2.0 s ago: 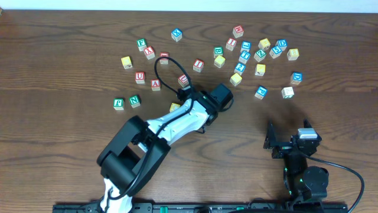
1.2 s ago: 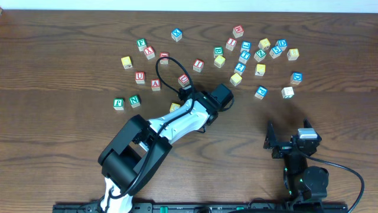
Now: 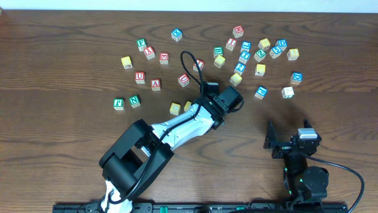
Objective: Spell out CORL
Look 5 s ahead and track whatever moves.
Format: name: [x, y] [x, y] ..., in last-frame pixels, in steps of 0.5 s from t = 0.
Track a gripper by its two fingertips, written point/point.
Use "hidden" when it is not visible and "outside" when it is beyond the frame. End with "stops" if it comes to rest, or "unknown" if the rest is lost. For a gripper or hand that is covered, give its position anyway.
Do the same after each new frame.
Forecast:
robot's left gripper: [202, 110]/[209, 111] [195, 105]/[202, 105] [195, 105]/[202, 105] [194, 104]/[201, 104] [192, 104]/[199, 104] [191, 104]/[198, 103] [194, 103]/[200, 103] [194, 104]/[200, 104] [195, 105]/[201, 105] [195, 106]/[201, 106] [191, 106]/[207, 106]

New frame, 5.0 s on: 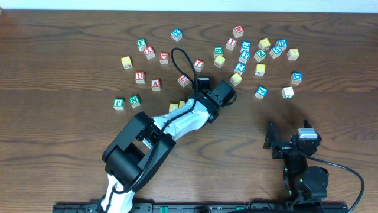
robot's left gripper: [191, 106]/[207, 106] [191, 99]/[208, 99] [187, 77]/[208, 79] [143, 69]/[164, 68] [139, 70]/[169, 69] [140, 69]/[169, 67] [136, 68]/[166, 66] stops
robot's right gripper: [271, 121]/[302, 120] [271, 121]/[302, 120] [271, 121]/[302, 120] [271, 121]/[302, 120] [271, 117]/[303, 115] [258, 54]/[288, 49] [260, 38]/[291, 30] [254, 48]/[281, 41] [258, 39]/[271, 37] [245, 42]/[259, 39] [243, 41]/[257, 35]

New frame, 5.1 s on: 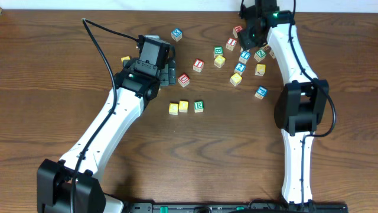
robot's right gripper: [241, 44]/[255, 39] [245, 52]/[257, 47] [243, 50]/[256, 44] [238, 48]/[250, 42] [240, 50]/[252, 43] [241, 47]/[253, 37] [239, 49]/[249, 39] [238, 49]/[248, 40] [240, 51]/[248, 42] stops

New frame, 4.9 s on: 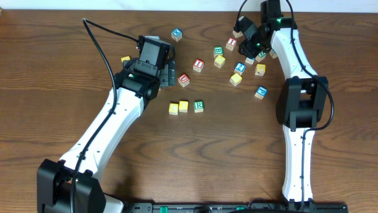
robot's left gripper: [134, 67]/[165, 68] [134, 67]/[165, 68] [134, 67]/[165, 68] [134, 67]/[165, 68] [134, 67]/[165, 68] [134, 67]/[165, 68] [135, 66]/[165, 67] [135, 63]/[166, 63] [111, 75]/[140, 70] [111, 77]/[140, 73] [111, 78]/[140, 74]
robot's right gripper: [242, 51]/[248, 45] [242, 52]/[249, 46] [243, 51]/[249, 46] [242, 50]/[246, 47] [242, 50]/[244, 47] [242, 50]/[244, 47] [249, 41]/[253, 39] [244, 42]/[248, 40] [217, 52]/[221, 51] [207, 80]/[211, 79] [210, 93]/[215, 92]

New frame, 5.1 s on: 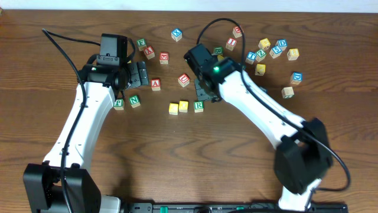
robot's right gripper: [210, 91]/[214, 90] [211, 101]/[215, 101] [208, 99]/[213, 99] [210, 102]/[214, 102] [210, 105]/[214, 105] [210, 105]/[214, 104] [210, 105]/[214, 105] [208, 105]/[213, 105] [207, 107]/[216, 107] [206, 107]/[218, 106] [211, 98]/[219, 98]

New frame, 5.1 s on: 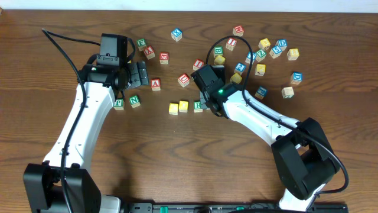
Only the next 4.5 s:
robot's right gripper: [213, 95]/[218, 95] [221, 89]/[221, 89] [218, 90]/[218, 90] [213, 94]/[213, 94] [213, 97]/[213, 97] [216, 97]/[216, 97] [224, 106]/[224, 106] [212, 104]/[212, 104] [209, 103]/[209, 103] [206, 103]/[206, 103]

